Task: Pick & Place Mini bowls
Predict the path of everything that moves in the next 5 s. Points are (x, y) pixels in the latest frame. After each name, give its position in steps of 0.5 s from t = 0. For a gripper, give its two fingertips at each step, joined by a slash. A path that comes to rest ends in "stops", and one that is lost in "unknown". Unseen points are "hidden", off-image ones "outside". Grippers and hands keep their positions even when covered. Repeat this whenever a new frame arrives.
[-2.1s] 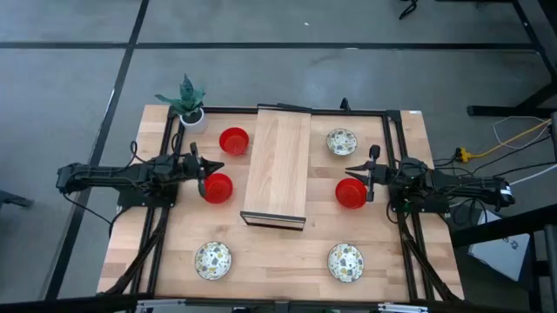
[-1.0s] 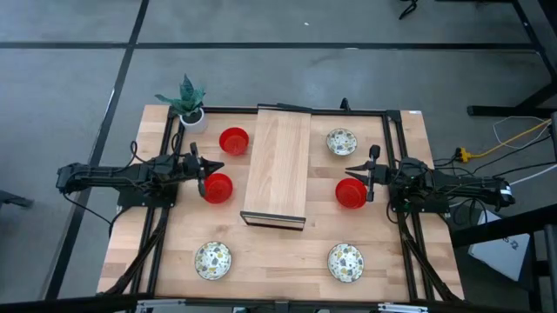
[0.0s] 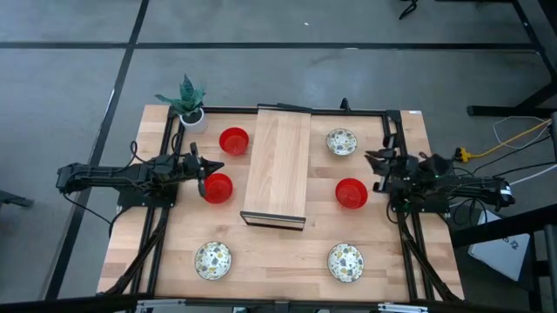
robot's right gripper: (365, 153)/(366, 150) (395, 134)/(396, 131) (412, 114)/(413, 111) (409, 102)/(410, 99) (403, 91)/(405, 87) (395, 81)/(397, 78) (390, 81)/(392, 77) (394, 68)/(397, 65) (395, 60)/(399, 58) (392, 60)/(396, 57) (399, 45)/(403, 43)

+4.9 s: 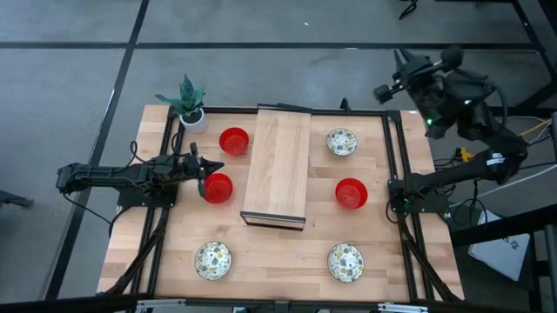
robot's right gripper: (398, 49)/(402, 47) (396, 45)/(400, 42) (377, 67)/(378, 66) (371, 75)/(371, 75) (371, 85)/(372, 84) (361, 97)/(362, 97) (358, 103)/(359, 101) (356, 121)/(357, 119) (362, 135)/(363, 133) (357, 149)/(357, 147) (352, 153)/(351, 150)

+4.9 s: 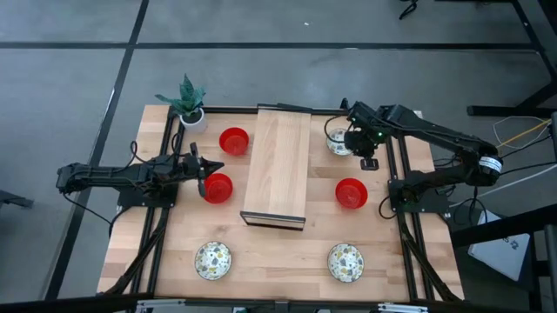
robot's right gripper: (353, 153)/(353, 151) (349, 152)/(348, 142) (349, 152)/(348, 141) (346, 155)/(345, 144) (342, 157)/(340, 146) (345, 156)/(344, 145) (345, 156)/(344, 146) (344, 155)/(344, 145) (344, 157)/(344, 147) (343, 151)/(343, 149) (345, 150)/(345, 150)

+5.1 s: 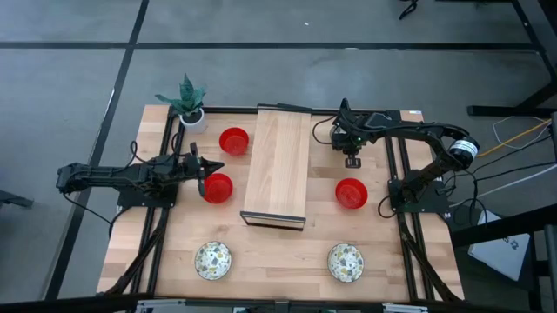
floral mini bowl with yellow outside: (344, 137) hidden hidden hidden (354, 126) (350, 133) (336, 138) (325, 132) (317, 121) (310, 122) (303, 123)
robot's right gripper: (345, 150)/(345, 150) (345, 147)/(345, 146) (344, 143)/(344, 142) (346, 139)/(346, 138) (353, 141)/(353, 140) (346, 153)/(346, 152) (332, 153)/(333, 152) (325, 147)/(325, 146) (318, 130)/(318, 129) (308, 133)/(308, 132) (307, 135)/(307, 134)

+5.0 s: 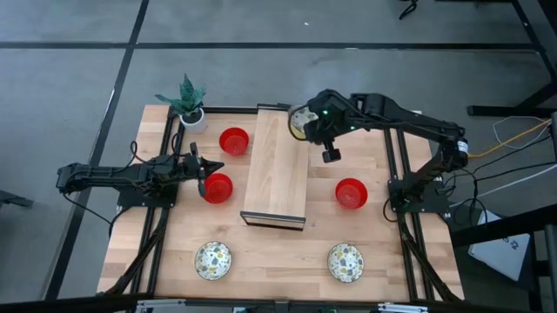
floral mini bowl with yellow outside: (303, 123) (298, 119) (295, 117) (295, 121) (292, 124) (288, 127) (286, 128) (285, 125) stops
robot's right gripper: (307, 135)/(307, 134) (304, 134)/(304, 133) (304, 129)/(304, 128) (307, 134)/(306, 133) (303, 134)/(302, 133) (300, 137)/(300, 137) (300, 139)/(299, 138) (299, 138)/(299, 137) (297, 133)/(296, 132) stops

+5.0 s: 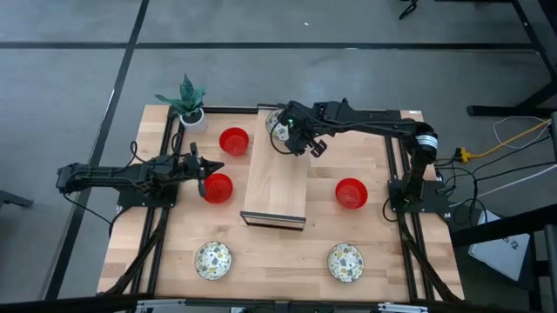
robot's right gripper: (294, 134)/(293, 133) (297, 134)/(297, 133) (297, 136)/(296, 135) (298, 135)/(296, 132) (296, 134)/(294, 131) (298, 133)/(295, 129) (298, 134)/(293, 127) (298, 136)/(292, 126) (302, 134)/(297, 124) (314, 135)/(310, 123) (328, 157)/(323, 145)

